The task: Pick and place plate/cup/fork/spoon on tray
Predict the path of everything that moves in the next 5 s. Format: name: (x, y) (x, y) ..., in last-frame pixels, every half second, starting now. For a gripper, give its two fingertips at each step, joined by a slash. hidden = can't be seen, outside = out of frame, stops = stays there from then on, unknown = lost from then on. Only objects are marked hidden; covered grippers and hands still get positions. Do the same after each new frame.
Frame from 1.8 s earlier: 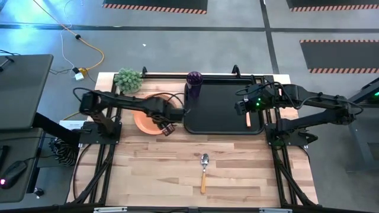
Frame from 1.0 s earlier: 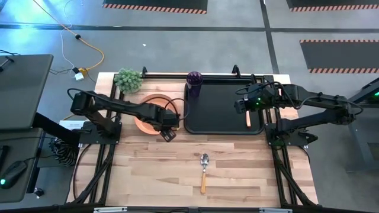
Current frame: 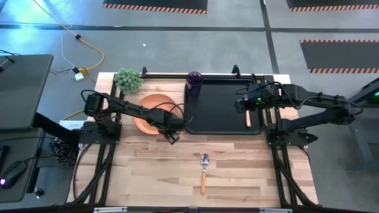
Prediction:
orange plate: (156, 114) (155, 115) (155, 119) (161, 121) (172, 118) (186, 115) (198, 114) (204, 115) stops
robot's left gripper: (165, 129)/(168, 133) (166, 131)/(167, 132) (166, 136)/(166, 136) (170, 138)/(170, 138) (177, 136)/(177, 136) (181, 136)/(181, 136) (187, 133)/(187, 133) (186, 132)/(186, 132) (186, 131)/(186, 131) (186, 131)/(186, 131) (187, 128)/(186, 129)
robot's right gripper: (235, 105)/(238, 104) (235, 105)/(239, 104) (235, 105)/(239, 104) (235, 105)/(239, 104) (235, 105)/(239, 104) (235, 104)/(239, 103) (232, 100)/(236, 100) (231, 105)/(235, 105) (229, 109)/(233, 109) (227, 112)/(229, 112) (227, 111)/(227, 111)

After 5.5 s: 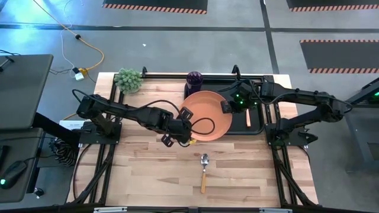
orange plate: (206, 116) (213, 117) (219, 114) (220, 113) (220, 110) (221, 107) stops
robot's left gripper: (188, 124)/(185, 129) (182, 126)/(178, 131) (177, 117)/(175, 123) (174, 103)/(173, 109) (173, 99)/(173, 105) (173, 96)/(172, 102) stops
robot's right gripper: (227, 112)/(227, 112) (235, 110)/(235, 110) (240, 109)/(240, 109) (238, 107)/(238, 107) (239, 102)/(239, 102) (239, 104)/(239, 104) (239, 105)/(239, 105) (238, 105)/(240, 105) (239, 105)/(240, 105) (242, 105)/(244, 105) (239, 94)/(241, 94)

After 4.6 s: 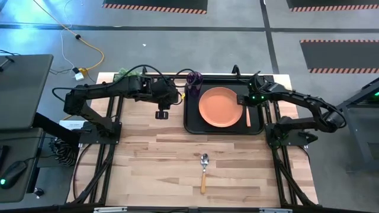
robot's left gripper: (173, 96)/(172, 102) (171, 96)/(175, 100) (175, 103)/(179, 106) (181, 109)/(186, 111) (182, 113)/(187, 115) (182, 115)/(187, 116) (182, 117)/(187, 118) (184, 117)/(186, 117) (183, 118)/(185, 119) (180, 120)/(182, 121) (180, 120)/(181, 120)
robot's right gripper: (242, 105)/(243, 105) (239, 92)/(241, 93) (239, 89)/(240, 89) (239, 92)/(241, 92) (239, 94)/(240, 93) stops

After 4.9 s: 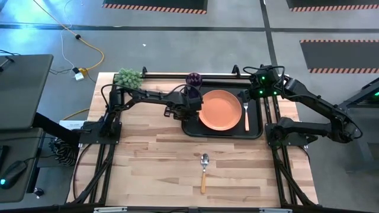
orange plate: (220, 110) (218, 111) (214, 111) (205, 109) (200, 107) (198, 108) (196, 107) stops
black tray: (222, 109) (220, 111) (216, 111) (208, 109) (203, 107) (200, 107) (198, 106) stops
purple cup: (194, 86) (193, 85) (189, 85) (179, 85) (172, 84) (170, 83) (169, 82) stops
fork with orange handle: (246, 115) (245, 117) (241, 118) (232, 113) (227, 110) (225, 111) (223, 110) stops
robot's left gripper: (180, 120)/(182, 121) (178, 118)/(180, 119) (174, 119)/(176, 119) (167, 119)/(169, 119) (162, 119)/(164, 119) (159, 119)/(161, 119) (157, 115)/(159, 115) (158, 115)/(160, 115) (158, 115)/(162, 115) (156, 116)/(161, 116) (158, 110)/(162, 109)

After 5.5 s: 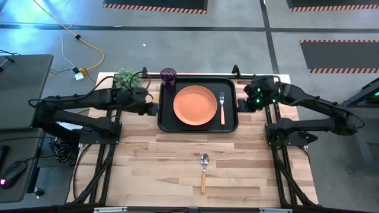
robot's right gripper: (234, 111)/(236, 111) (229, 133)/(231, 133) (216, 146)/(217, 146) (212, 155)/(213, 154) (212, 167)/(214, 166) (207, 171)/(212, 170) (202, 176)/(206, 175) (201, 176)/(205, 176) (202, 175)/(206, 175) (204, 173)/(205, 173) (204, 173)/(204, 173)

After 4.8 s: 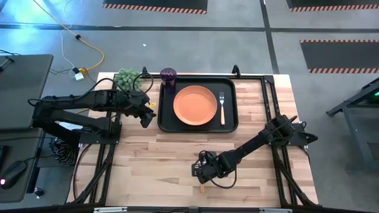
spoon with orange handle: (203, 173) (203, 173) (203, 173) (204, 172) (204, 172) (204, 172) (204, 172) (205, 171) (204, 165) (202, 162) (200, 149)
robot's right gripper: (204, 173)/(204, 173) (203, 173)/(203, 173) (203, 174)/(205, 174) (200, 173)/(203, 173) (204, 167)/(208, 167) (202, 169)/(206, 168) (203, 169)/(206, 168) (205, 169)/(206, 169) (206, 167)/(206, 167) (203, 166)/(203, 166) (202, 151)/(202, 151)

